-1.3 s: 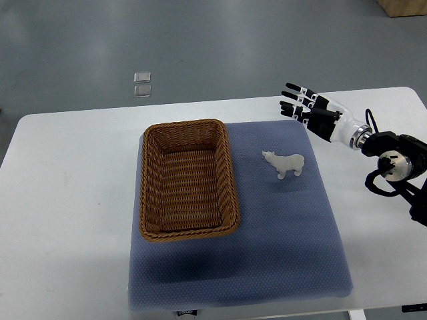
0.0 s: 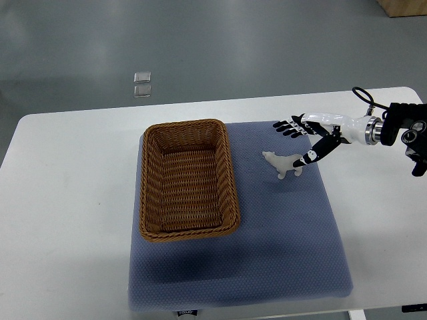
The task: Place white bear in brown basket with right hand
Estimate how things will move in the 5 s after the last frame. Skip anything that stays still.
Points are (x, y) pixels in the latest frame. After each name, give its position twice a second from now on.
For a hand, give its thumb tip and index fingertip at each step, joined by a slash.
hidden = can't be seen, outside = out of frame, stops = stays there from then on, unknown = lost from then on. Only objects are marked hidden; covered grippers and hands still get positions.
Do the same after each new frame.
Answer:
white toy bear: (285, 164) (285, 164) (284, 164) (274, 149) (251, 134) (193, 141) (180, 165) (179, 173) stops
right robot hand: (294, 165)/(276, 129) (293, 172)/(270, 135) (290, 171)/(274, 149) (280, 155)/(266, 138) (260, 140)/(245, 124) (207, 147)/(186, 131) (190, 172)/(172, 157) (191, 182)/(165, 154) (191, 158)/(168, 114) (220, 123)/(217, 103) (247, 116)/(247, 105)

